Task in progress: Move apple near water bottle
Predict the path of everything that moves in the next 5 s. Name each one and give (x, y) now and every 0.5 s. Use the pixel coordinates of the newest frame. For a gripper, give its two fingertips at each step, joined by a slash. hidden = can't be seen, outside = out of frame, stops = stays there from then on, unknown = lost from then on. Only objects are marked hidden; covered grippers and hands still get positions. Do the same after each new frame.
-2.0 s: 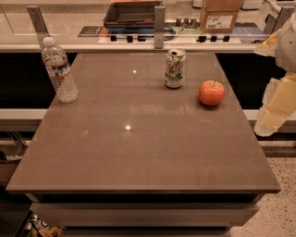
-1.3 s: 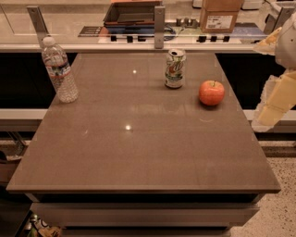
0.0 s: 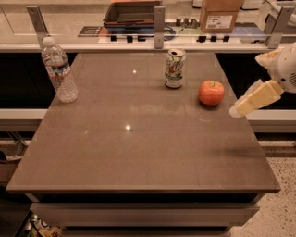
red apple: (211, 93) (211, 93) (211, 93) (211, 93) (211, 93) (211, 93) (207, 95) (206, 95) (205, 95) (198, 93) (189, 89)
robot gripper: (233, 114)/(257, 58) (227, 109)/(250, 60) (220, 105)/(244, 62) (213, 104)/(235, 66) (204, 111)/(221, 74) (201, 109)/(215, 78) (198, 104)/(207, 83) (197, 103)/(206, 83) (196, 102)/(204, 83) (188, 101)/(198, 81) (176, 95)/(191, 77)

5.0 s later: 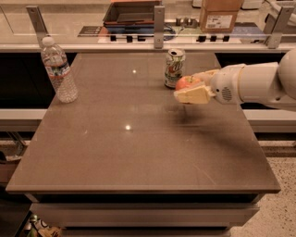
red apple: (189, 89) (168, 92) (146, 97) (130, 96) (114, 96) (109, 94) (105, 92) (103, 95) (102, 95) stops
robot gripper: (176, 95)/(191, 77) (154, 99)/(172, 79) (132, 105)/(149, 83) (117, 105)/(133, 83) (101, 106)/(116, 82) (97, 103)/(110, 80) (94, 101)/(106, 79) (93, 104)/(104, 82) (91, 104)/(102, 82) stops

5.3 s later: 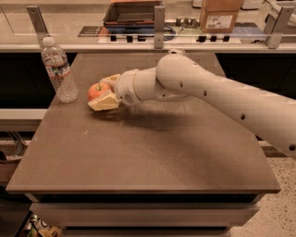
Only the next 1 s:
robot gripper: (90, 105)/(101, 82) (90, 107)/(102, 81) (88, 113)/(105, 80)

